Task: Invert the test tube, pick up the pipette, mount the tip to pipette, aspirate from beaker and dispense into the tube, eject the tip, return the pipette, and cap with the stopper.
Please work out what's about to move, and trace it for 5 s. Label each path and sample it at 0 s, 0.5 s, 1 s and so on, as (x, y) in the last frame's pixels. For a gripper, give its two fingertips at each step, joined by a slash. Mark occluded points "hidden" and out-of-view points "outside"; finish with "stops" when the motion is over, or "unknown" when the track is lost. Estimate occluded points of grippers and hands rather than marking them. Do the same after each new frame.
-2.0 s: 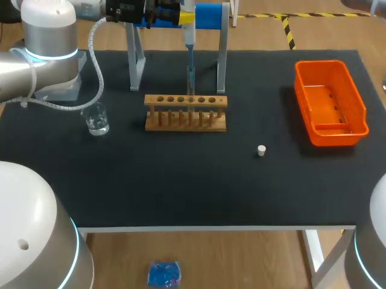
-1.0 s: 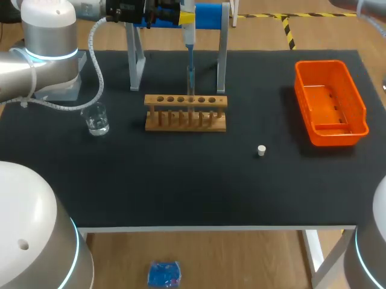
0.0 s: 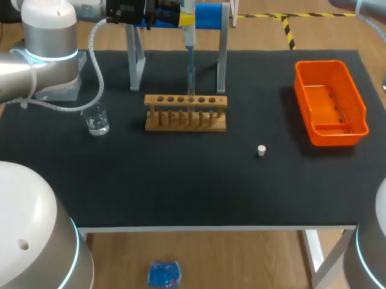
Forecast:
robot's right gripper: outside outside outside outside outside outside outside (238, 47)/(238, 22) (227, 72)/(228, 49) (211, 85)/(210, 63) (208, 90)/(206, 69)

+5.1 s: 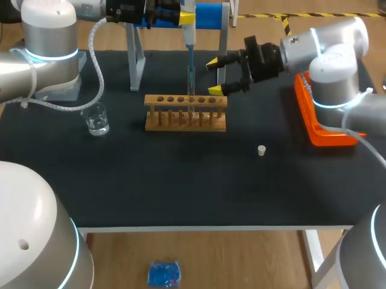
white and blue pipette with tip: (189, 31) (189, 31) (189, 31) (190, 29) (189, 25) (188, 23) (189, 19) (189, 16) (190, 12) (191, 7) (191, 2)
robot's left gripper: (195, 10)/(195, 15) (195, 10)/(195, 15) (195, 10)/(195, 15) (196, 7)/(196, 12) (195, 4)/(195, 10) (195, 1)/(195, 7) outside/(196, 3) outside outside outside outside

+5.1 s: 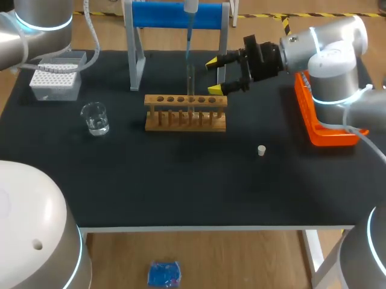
white and blue pipette with tip: (191, 1) (179, 0) (155, 24) (155, 62) (170, 68) (181, 73) (185, 74) stops
robot's left gripper: outside outside outside/(162, 5) (160, 45)/(161, 52) (180, 55)/(180, 62) (188, 52)/(190, 59) (191, 52)/(193, 59) stops
robot's right gripper: (207, 90)/(204, 69) (207, 90)/(204, 69) (206, 90)/(204, 69) (206, 90)/(204, 69) (206, 90)/(204, 69) (206, 90)/(204, 69) (206, 90)/(204, 69) (206, 90)/(204, 69) (223, 88)/(222, 65) (247, 98)/(243, 72) (231, 104)/(228, 76)

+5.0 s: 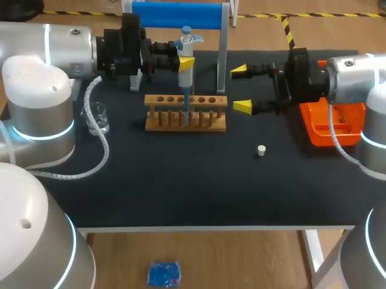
white and blue pipette with tip: (186, 73) (186, 73) (186, 73) (186, 73) (186, 73) (186, 73) (190, 72) (214, 64) (264, 51) (311, 45) (340, 53)
robot's left gripper: (192, 52)/(194, 59) (192, 52)/(194, 59) (192, 52)/(194, 59) (192, 52)/(194, 59) (192, 52)/(194, 59) (192, 51)/(194, 58) (190, 44)/(197, 66) stops
robot's right gripper: (231, 104)/(228, 76) (204, 95)/(203, 71) (186, 85)/(187, 62) (177, 83)/(178, 59) (173, 78)/(174, 60) (173, 73)/(174, 66) (175, 73)/(175, 66) (200, 65)/(199, 57) (253, 50)/(251, 43) (304, 42)/(302, 35) (337, 52)/(335, 45)

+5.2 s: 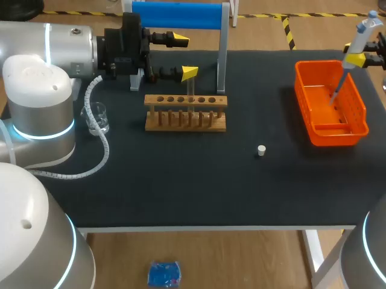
white and blue pipette with tip: (352, 57) (360, 61) stops
robot's left gripper: (190, 43)/(197, 68) (190, 43)/(197, 68) (190, 43)/(197, 68) (190, 43)/(197, 68) (190, 43)/(197, 68) (201, 31)/(211, 55) (250, 11)/(266, 32) (304, 9)/(320, 30) (336, 7)/(351, 27) (344, 15)/(347, 19) (351, 15)/(351, 15)
robot's right gripper: (343, 56)/(341, 50) (353, 60)/(350, 53) stops

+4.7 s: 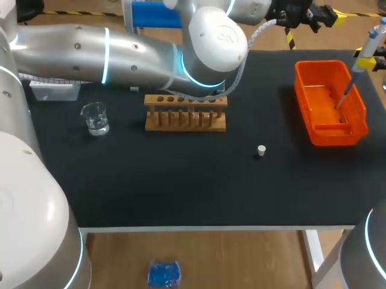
robot's left gripper: (346, 17)/(346, 17) (356, 16)/(356, 16) (372, 17)/(372, 17) (376, 20)/(376, 20) (374, 18)/(374, 18) (375, 17)/(375, 17) (372, 21)/(372, 21) (373, 16)/(373, 16) (376, 17)/(376, 17) (375, 21)/(375, 21) (372, 23)/(372, 23)

